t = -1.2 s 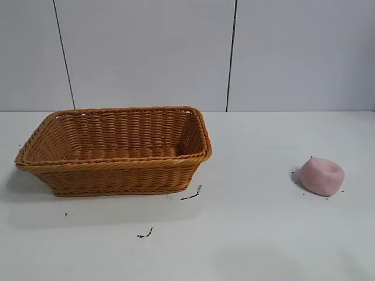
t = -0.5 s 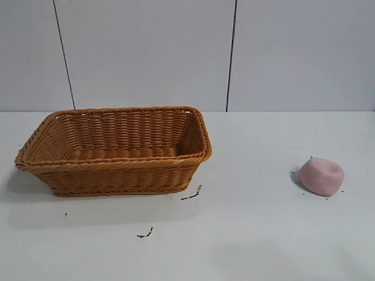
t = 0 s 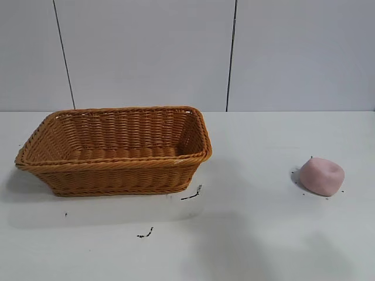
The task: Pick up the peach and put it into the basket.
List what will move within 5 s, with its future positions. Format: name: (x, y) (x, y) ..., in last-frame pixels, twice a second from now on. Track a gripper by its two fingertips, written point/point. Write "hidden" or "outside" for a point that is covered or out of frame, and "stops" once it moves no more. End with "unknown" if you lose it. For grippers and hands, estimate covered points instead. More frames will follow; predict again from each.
pink peach: (322, 176) (322, 176) (322, 176) (322, 176) (322, 176) (322, 175) (326, 117) (289, 47) (177, 44) (139, 112) (125, 149)
black robot gripper: outside (323, 111)/(374, 106) (311, 137)/(364, 132) (296, 170)/(351, 164) (298, 179)/(346, 174) (312, 179)/(337, 169) (318, 122)/(337, 110) (282, 52)/(299, 40) (172, 48)/(187, 36) (132, 117)/(146, 105) (111, 127)/(152, 112)

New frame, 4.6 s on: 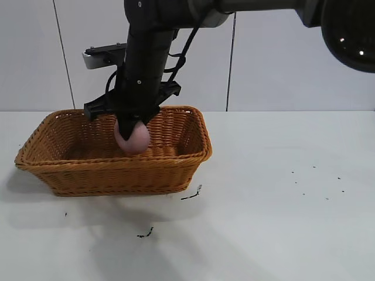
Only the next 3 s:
pink peach: (132, 133) (122, 154) stops
black robot gripper: (126, 140)/(139, 127) (110, 120)/(160, 106) (211, 73)/(257, 67) (264, 44)/(315, 42) (300, 24)/(355, 25) outside outside

